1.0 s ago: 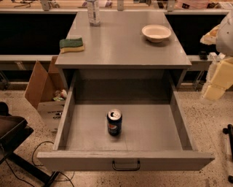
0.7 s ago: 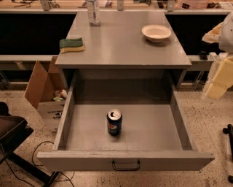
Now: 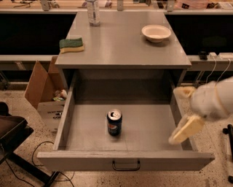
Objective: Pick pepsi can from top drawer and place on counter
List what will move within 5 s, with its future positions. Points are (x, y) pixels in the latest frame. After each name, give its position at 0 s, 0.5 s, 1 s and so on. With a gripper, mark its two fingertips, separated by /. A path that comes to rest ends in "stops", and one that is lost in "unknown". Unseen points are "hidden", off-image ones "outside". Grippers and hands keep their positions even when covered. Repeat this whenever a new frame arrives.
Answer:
blue pepsi can: (115, 122) (115, 122) (115, 122) (115, 122) (115, 122) (114, 122) (111, 122) (108, 110) (104, 97) (96, 57) (98, 34)
robot gripper with yellow fingers: (171, 141)/(175, 91) (145, 136)/(153, 90) (120, 130)/(132, 89) (119, 131)/(132, 90) (118, 135)/(129, 95) (113, 134)/(123, 100) (106, 128)/(111, 109) (100, 116)/(107, 96) (95, 103)/(103, 84) (85, 59)/(96, 44) (87, 34)/(99, 22)

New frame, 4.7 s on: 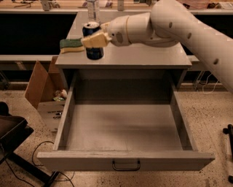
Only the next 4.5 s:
blue pepsi can: (93, 41) (100, 30) (106, 32) (112, 39) (114, 41) (114, 41) (116, 41) stops
robot gripper with yellow fingers: (82, 42)/(94, 28) (90, 30)/(101, 19) (97, 32)/(107, 21) (103, 41)/(113, 29) (106, 44)/(115, 31) (106, 44)/(115, 31) (105, 48)/(120, 29) (105, 50)/(127, 24) (108, 44)/(133, 13) (115, 41)/(144, 3)

